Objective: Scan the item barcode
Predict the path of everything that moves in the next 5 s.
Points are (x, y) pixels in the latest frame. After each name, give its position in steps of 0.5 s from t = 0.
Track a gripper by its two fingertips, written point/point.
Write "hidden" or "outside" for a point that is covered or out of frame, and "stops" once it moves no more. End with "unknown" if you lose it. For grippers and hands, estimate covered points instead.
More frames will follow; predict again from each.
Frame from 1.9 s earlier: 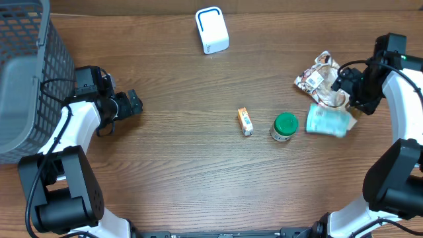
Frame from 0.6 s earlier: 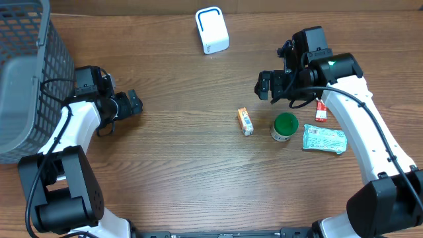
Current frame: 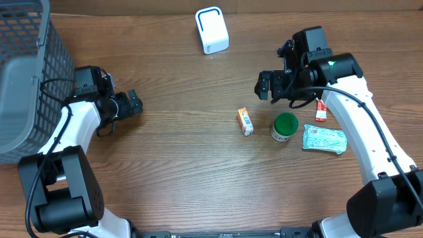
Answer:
small orange packet: (245, 122) (245, 122) (245, 122) (245, 122) (245, 122) (245, 122) (245, 122) (245, 122) (245, 122) (244, 122) (229, 126)
robot's right gripper: (257, 91)/(287, 91) (257, 91)/(287, 92) (257, 91)/(287, 92) (257, 91)/(287, 92) (257, 91)/(287, 92) (257, 91)/(287, 92) (256, 89)/(286, 90) (259, 86)/(262, 86) (249, 107)/(252, 106) (253, 124)/(256, 124) (227, 128)/(232, 128)

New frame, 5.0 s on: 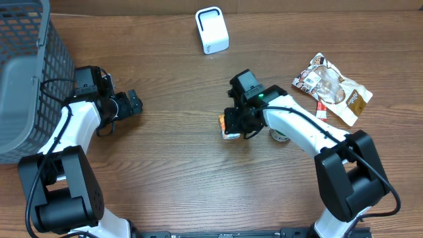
small orange packet: (229, 126) (229, 126) (229, 126) (229, 126) (232, 111) (240, 51) (243, 7) hidden hidden hidden hidden
robot's right gripper: (227, 128)/(232, 128) (232, 122)/(240, 122) (232, 126)/(240, 125) (233, 127)/(238, 127) (238, 126)/(238, 126) (243, 51)/(243, 51) (255, 0)/(255, 0) outside outside (221, 5)/(221, 5) (215, 15)/(215, 14)

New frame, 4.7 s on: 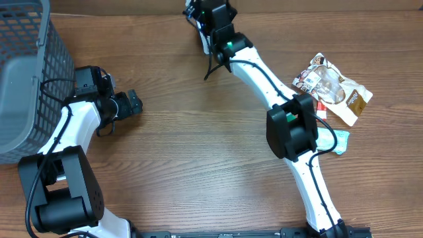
small orange packet: hidden hidden hidden hidden (319, 99) (315, 112) stops
jar with green lid: (284, 127) (284, 127) (284, 127) (284, 127) (284, 127) (284, 127) (284, 127) (284, 127) (286, 132) (276, 141) (266, 151)
robot's right gripper: (216, 9)/(216, 9) (216, 14)/(216, 14) (229, 12)/(229, 12) (302, 49)/(302, 49) (325, 97)/(325, 97) (318, 110)/(332, 114) (296, 96)/(321, 105) (279, 111)/(304, 117) (276, 120)/(299, 125) (279, 125)/(298, 128) (276, 122)/(297, 126)

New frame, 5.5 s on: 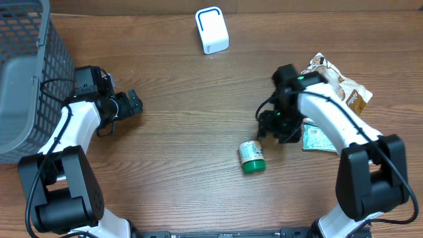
jar with green lid: (252, 157) (248, 159) (244, 154) (243, 153) (247, 159) (246, 158) (245, 156) (244, 155) (243, 154) (240, 152) (237, 152)
robot's right gripper: (257, 140)/(277, 143) (246, 147)/(266, 146) (244, 124)/(276, 132) (243, 126)/(266, 148) (246, 132)/(267, 156) (244, 132)/(263, 158) (242, 137)/(260, 162) (242, 133)/(259, 158) (244, 132)/(261, 157) (239, 132)/(257, 155) (234, 132)/(261, 146)

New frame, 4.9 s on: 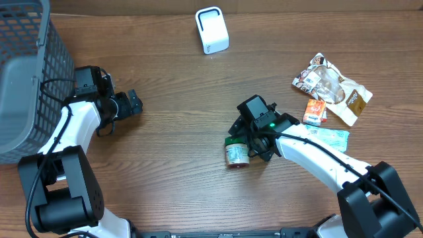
jar with green lid: (237, 151) (240, 154) (237, 154) (238, 155) (239, 155) (239, 154) (238, 152) (237, 150) (230, 139) (229, 134) (231, 134)
robot's right gripper: (235, 131)/(259, 148) (224, 120)/(255, 118) (224, 139)/(251, 128) (217, 150)/(242, 136) (221, 149)/(244, 137) (223, 148)/(244, 135) (227, 148)/(244, 138) (227, 144)/(244, 135) (222, 127)/(241, 119) (226, 126)/(244, 119) (221, 127)/(247, 118)

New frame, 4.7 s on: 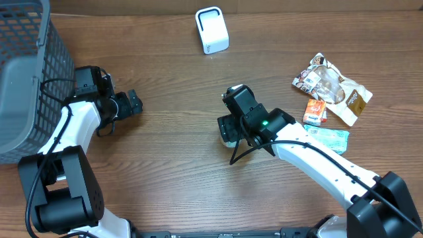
robot's right gripper: (223, 126)/(246, 118) (219, 119)/(249, 110) (220, 120)/(252, 121) (222, 118)/(246, 127) (221, 126)/(246, 137) (224, 131)/(246, 133) (220, 131)/(250, 121) (224, 132)/(247, 134) (223, 133)/(243, 128) (213, 119)/(244, 114) (218, 126)/(250, 124)

